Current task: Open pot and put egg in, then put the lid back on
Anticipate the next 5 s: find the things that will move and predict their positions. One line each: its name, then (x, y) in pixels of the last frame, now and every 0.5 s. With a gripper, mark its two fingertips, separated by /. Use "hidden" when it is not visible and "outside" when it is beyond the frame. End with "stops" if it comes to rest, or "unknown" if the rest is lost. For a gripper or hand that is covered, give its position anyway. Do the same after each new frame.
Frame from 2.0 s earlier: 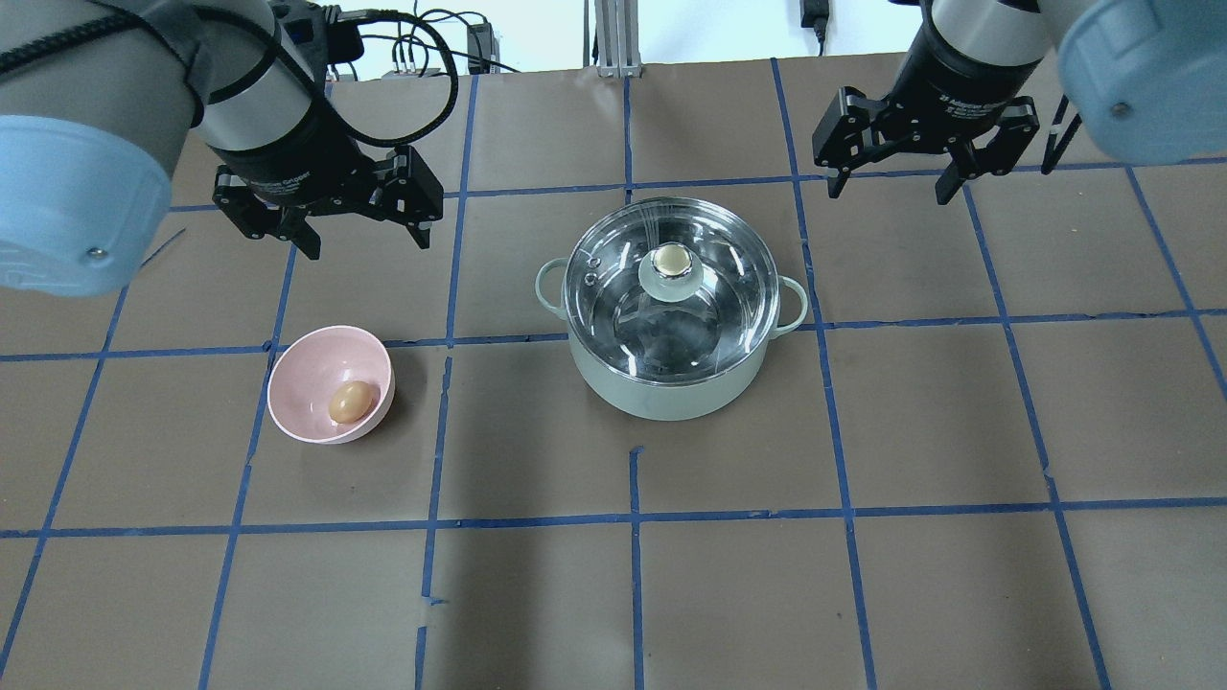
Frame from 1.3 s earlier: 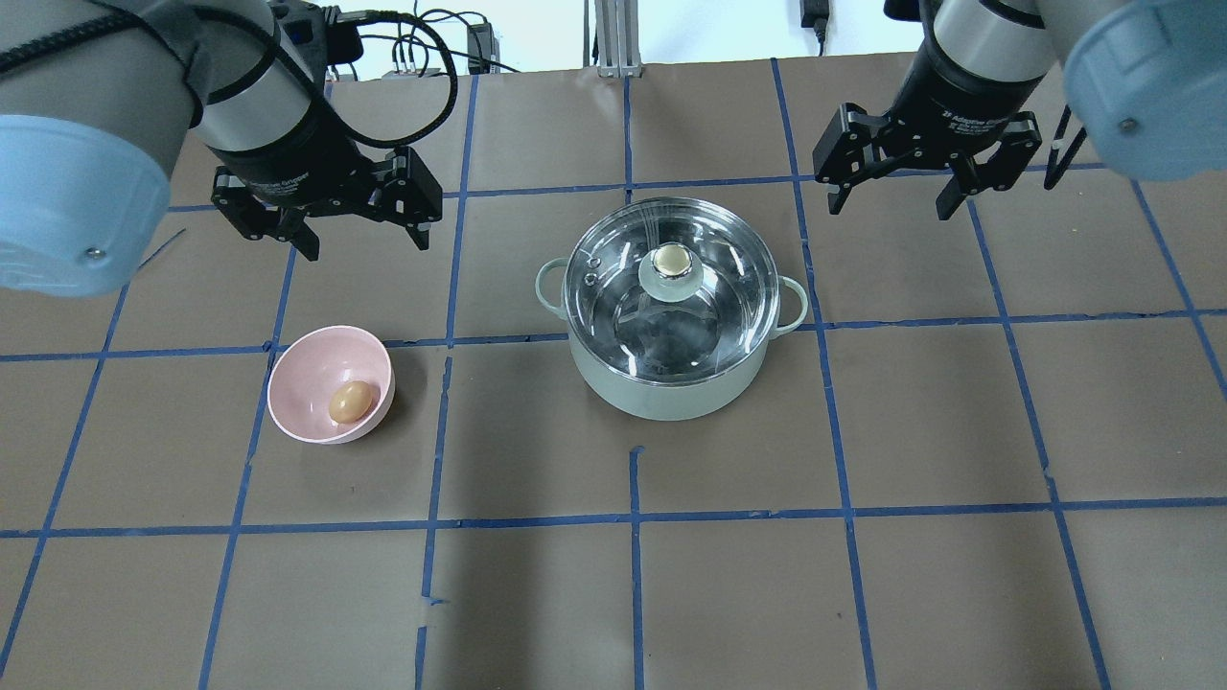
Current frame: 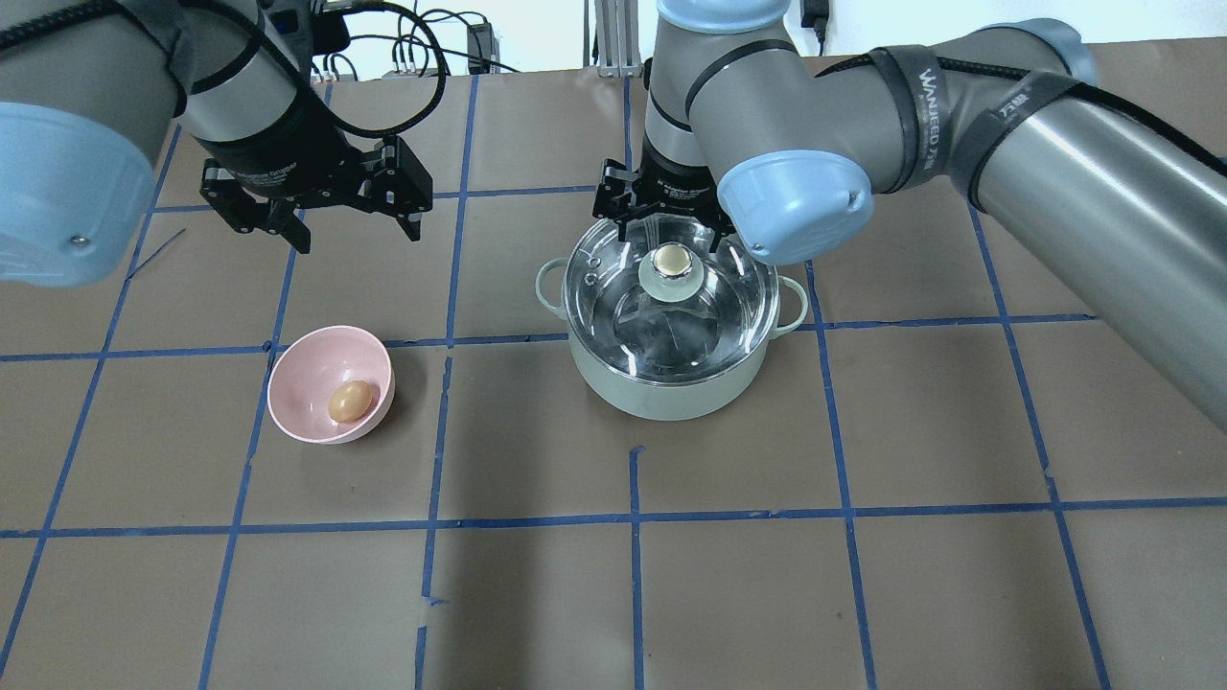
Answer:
glass pot lid: (671, 288) (671, 288) (671, 288) (693, 268) (723, 240) (778, 219) (867, 208) (931, 207) (936, 214) stops
robot's left gripper: (313, 244)/(413, 232) (312, 244)/(411, 231) (308, 246)/(408, 234) (311, 250)/(412, 238) (312, 253)/(412, 241) (298, 272)/(394, 261) (262, 356)/(343, 345) (272, 379)/(344, 374) (286, 390)/(355, 385) (296, 398)/(363, 392) (299, 400)/(366, 395)
robot's right gripper: (623, 235)/(705, 247) (623, 242)/(704, 253) (628, 256)/(703, 267) (644, 266)/(687, 272) (667, 238)/(711, 244) (780, 168)/(829, 175) (881, 167)/(934, 171) (915, 179)/(968, 182) stops

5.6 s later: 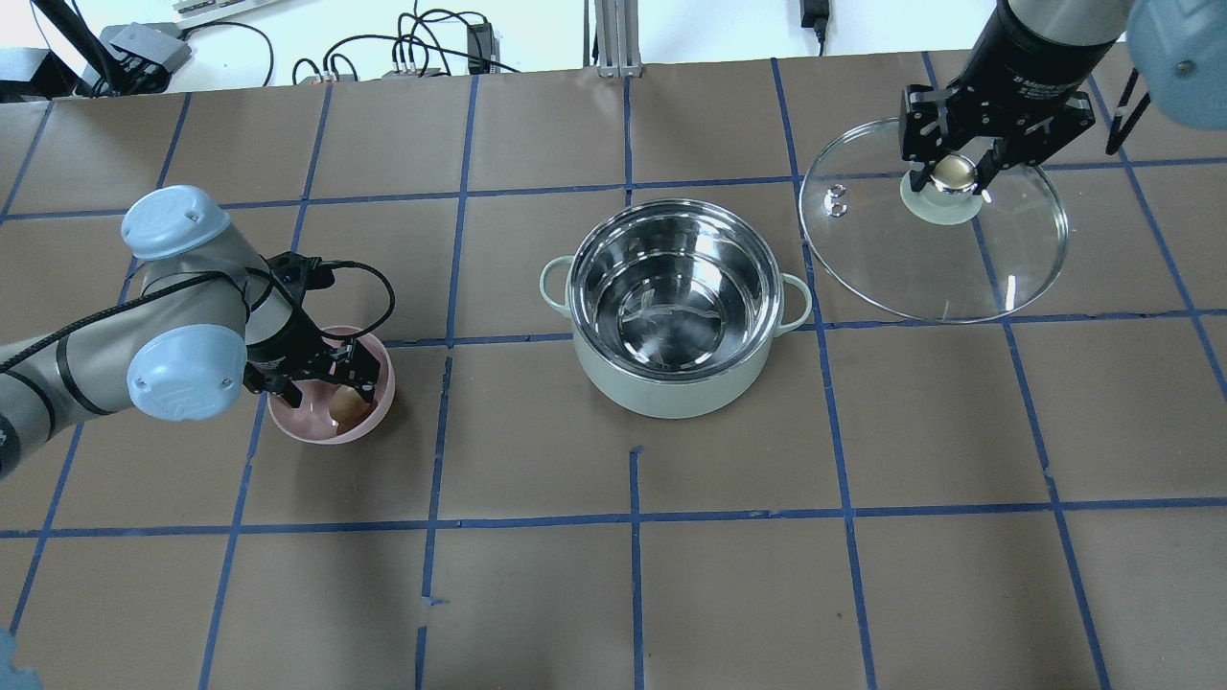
glass pot lid: (934, 220) (933, 220) (932, 220) (933, 221) (933, 224) (931, 227) (931, 227) (932, 227) (971, 224) (991, 230) (994, 236)
brown egg: (349, 402) (345, 403) (341, 404) (339, 404) (337, 388) (358, 342) (410, 274) (480, 205) (622, 199) (666, 261) (674, 295)
robot's left gripper: (301, 401)/(368, 396) (307, 406)/(370, 401) (325, 408)/(359, 406) (325, 408)/(359, 405) (323, 401)/(357, 399) (329, 359)/(365, 358) (386, 268)/(426, 267) (505, 194)/(546, 192) (614, 197)/(654, 195) (657, 271)/(694, 273) (652, 309)/(687, 312)
robot's right gripper: (913, 187)/(965, 191) (912, 188)/(964, 191) (912, 188)/(964, 191) (913, 188)/(965, 192) (911, 194)/(963, 198) (910, 194)/(962, 199) (909, 198)/(962, 202) (913, 193)/(965, 197) (955, 191)/(1009, 195) (974, 198)/(1027, 202) (977, 206)/(1030, 211)

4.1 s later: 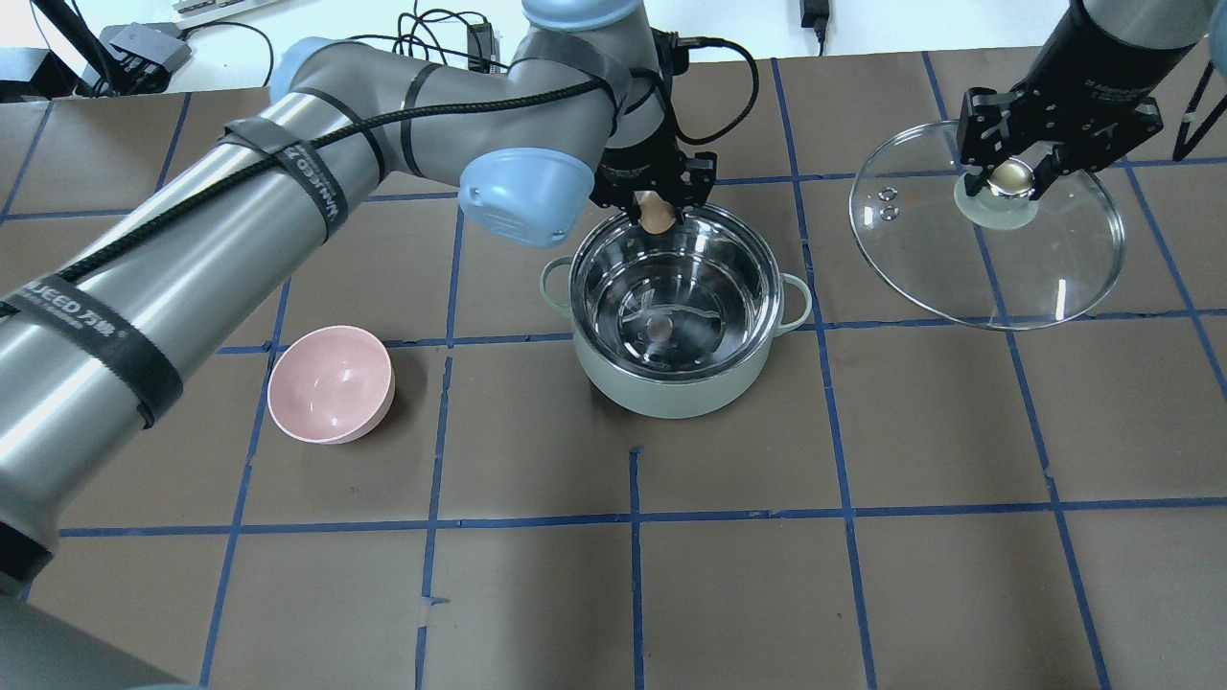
glass pot lid: (987, 224) (992, 233) (994, 237) (992, 240) (955, 234) (861, 227) (720, 255) (672, 280) stops
brown egg: (654, 211) (670, 281) (674, 297) (676, 305) (685, 307) (692, 308) (697, 314) (715, 327) (726, 333) stops
robot's left gripper: (637, 216)/(676, 216) (656, 289)/(693, 292) (652, 309)/(687, 312) (614, 272)/(689, 276) (448, 231)/(540, 222) (334, 229)/(434, 218) (300, 227)/(403, 218) (287, 224)/(390, 213) stops
robot's right gripper: (966, 192)/(1020, 197) (974, 200)/(1028, 205) (977, 208)/(1030, 213) (974, 207)/(1027, 212) (952, 199)/(1005, 206) (812, 192)/(863, 200) (660, 226)/(706, 231) (645, 251)/(690, 254) stops

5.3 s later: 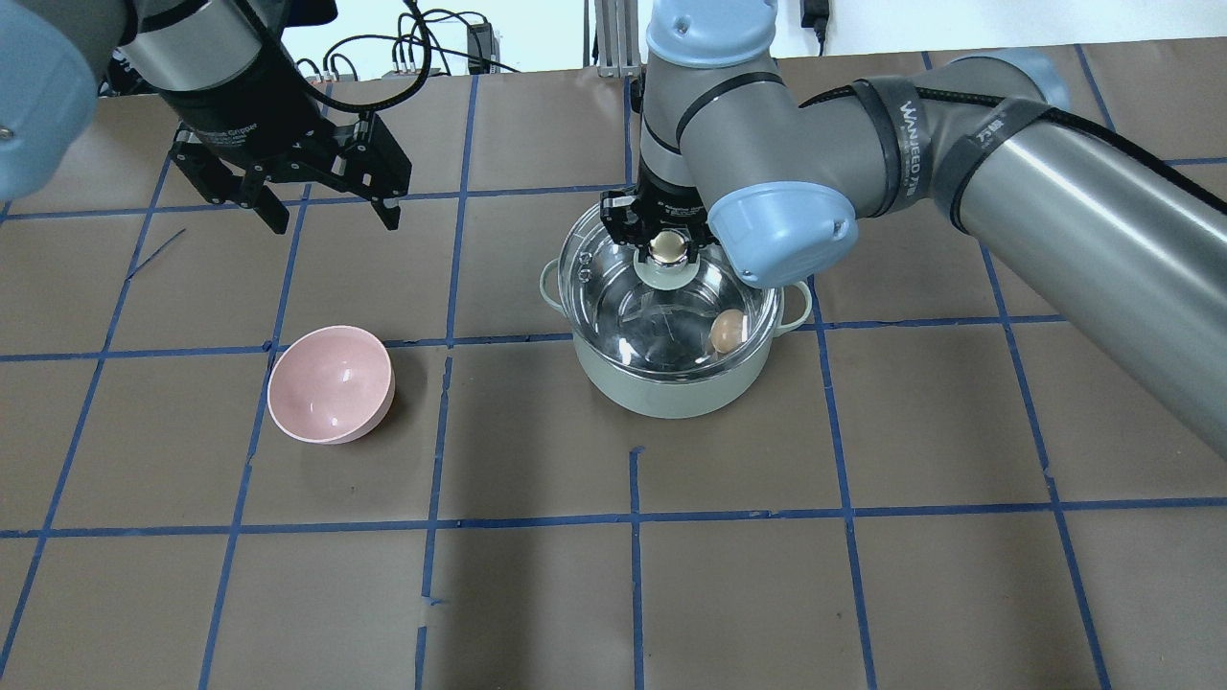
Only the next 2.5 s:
robot's right gripper: (642, 255)/(685, 257) (644, 255)/(688, 255) (647, 255)/(690, 254) (646, 254)/(691, 255) (639, 246)/(709, 247) (745, 181)/(831, 186)

